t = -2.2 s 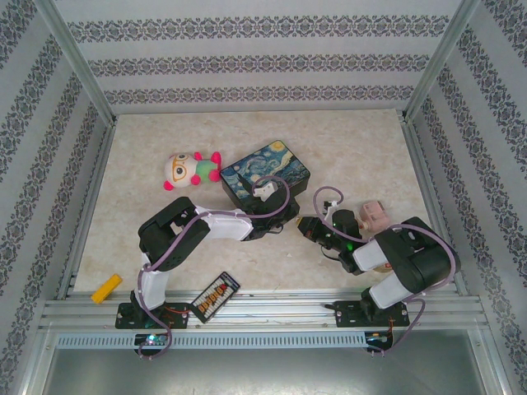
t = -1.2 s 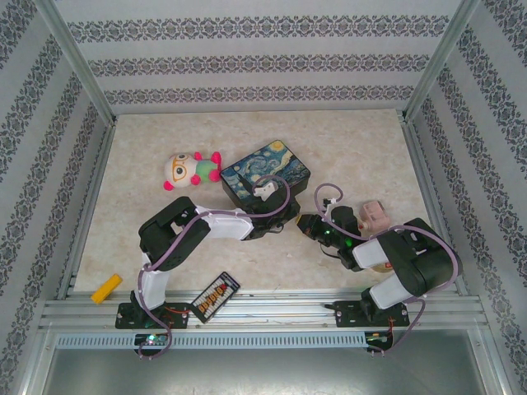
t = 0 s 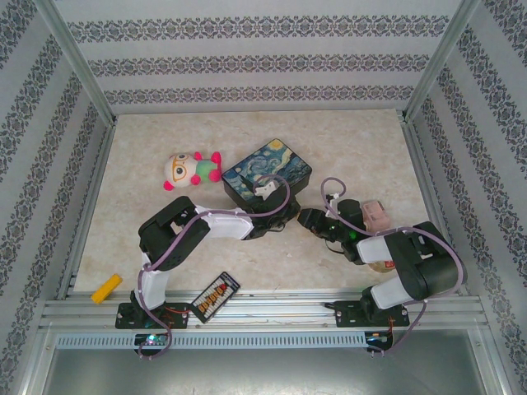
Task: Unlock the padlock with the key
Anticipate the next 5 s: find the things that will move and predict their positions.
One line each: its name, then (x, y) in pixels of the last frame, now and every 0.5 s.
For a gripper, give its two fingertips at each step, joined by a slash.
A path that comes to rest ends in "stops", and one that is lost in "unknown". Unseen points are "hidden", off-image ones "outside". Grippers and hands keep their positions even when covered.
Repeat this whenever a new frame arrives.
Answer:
small brass padlock: hidden (295, 211) (294, 213) (291, 218) stops
small silver key: (299, 214) (301, 215) (301, 220) (298, 227) (296, 230) (296, 229) (296, 228) (294, 228) (292, 229) (293, 229) hidden
robot's left gripper: (294, 206)/(296, 205) (293, 208)/(294, 208) (293, 210)/(294, 209) (290, 216)/(291, 215) (290, 218)/(290, 218) (289, 219)/(293, 217) (289, 219)/(295, 216) (289, 219)/(292, 218) stops
robot's right gripper: (296, 215)/(302, 219) (302, 214)/(308, 218) (313, 225)/(318, 227) (299, 230)/(304, 230) (307, 224)/(309, 224) (297, 224)/(298, 224) (296, 223)/(296, 223) (295, 221)/(296, 221) (295, 219)/(297, 219) (295, 229)/(300, 228) (290, 229)/(296, 228)

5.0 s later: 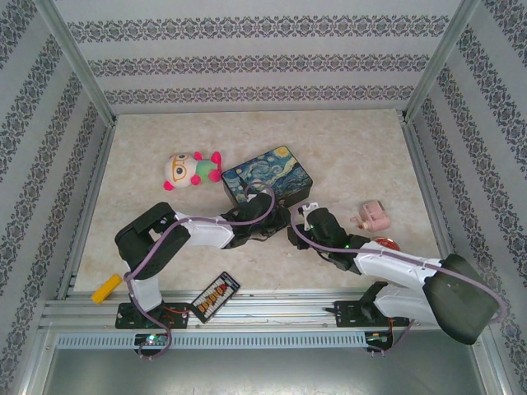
Starry Night tin box: (267, 179) (267, 179) (266, 178) (265, 177) (264, 177) (264, 177) (263, 173) (264, 170) (265, 167) stops
small brass padlock: (288, 220) hidden hidden (286, 217) (286, 217) (286, 217) (287, 212) (288, 207) stops
small silver key: hidden hidden hidden hidden (289, 226) (289, 225) (292, 219) (293, 214) stops
robot's left gripper: (288, 218)/(290, 217) (288, 218)/(290, 217) (288, 218)/(289, 217) (287, 217)/(288, 215) (287, 216)/(289, 215) (287, 215)/(289, 214) (285, 218)/(291, 213) (275, 219)/(290, 207) (283, 200)/(294, 191) (277, 203)/(287, 196) (287, 199)/(289, 198)
robot's right gripper: (290, 229)/(296, 228) (288, 228)/(295, 226) (288, 228)/(293, 227) (288, 225)/(290, 225) (288, 225)/(289, 225) (289, 224)/(289, 224) (291, 218)/(292, 218) (292, 212)/(292, 212) (291, 212)/(291, 212) stops

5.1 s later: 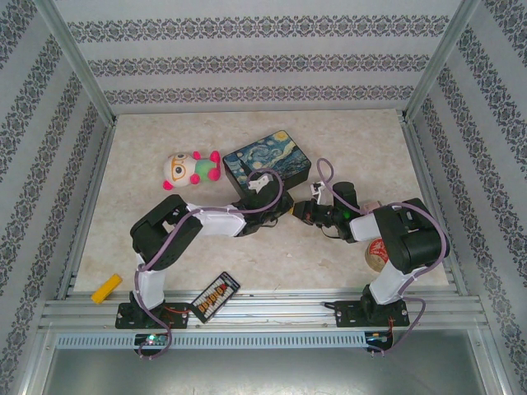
Starry Night tin box: (267, 165) (270, 170) (273, 179) (271, 179) (271, 179) (271, 179) (269, 178) (267, 176) stops
small brass padlock: (288, 204) (289, 202) (286, 219) (286, 220) (286, 220) hidden hidden hidden (282, 215) stops
small silver key: (291, 211) (292, 212) (287, 230) (288, 229) (288, 229) hidden hidden hidden (285, 225) stops
robot's left gripper: (288, 200)/(288, 199) (290, 204)/(291, 204) (286, 219)/(287, 219) (285, 218)/(286, 217) (285, 218)/(286, 217) (285, 218)/(286, 217) (285, 218)/(286, 217) (281, 216)/(282, 215) (281, 216)/(283, 214) (275, 219)/(287, 210) (264, 209)/(284, 198)
robot's right gripper: (289, 210)/(289, 210) (289, 214)/(289, 214) (297, 217)/(301, 220) (304, 230)/(310, 229) (298, 239)/(305, 236) (287, 233)/(293, 230) (283, 230)/(289, 227) (283, 225)/(284, 225) (283, 224)/(284, 224) (286, 221)/(286, 221) (288, 220)/(288, 220)

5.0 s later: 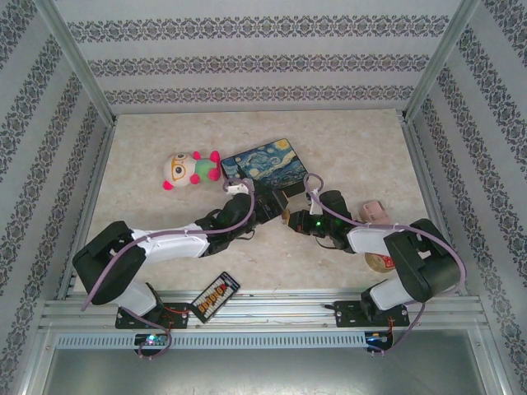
robot's left gripper: (264, 209)/(284, 198) (254, 206)/(276, 196) (241, 203)/(266, 195) (222, 199)/(249, 191) (213, 200)/(240, 191) (212, 199)/(239, 190) (212, 195)/(241, 189) (217, 192)/(245, 187) stops
robot's right gripper: (288, 220)/(288, 220) (289, 221)/(292, 222) (290, 217)/(298, 218) (282, 215)/(292, 216) (282, 216)/(292, 216) (283, 204)/(290, 204) (277, 202)/(283, 203) (277, 202)/(283, 203) (277, 203)/(282, 204) (277, 201)/(281, 202) (279, 205)/(281, 205)

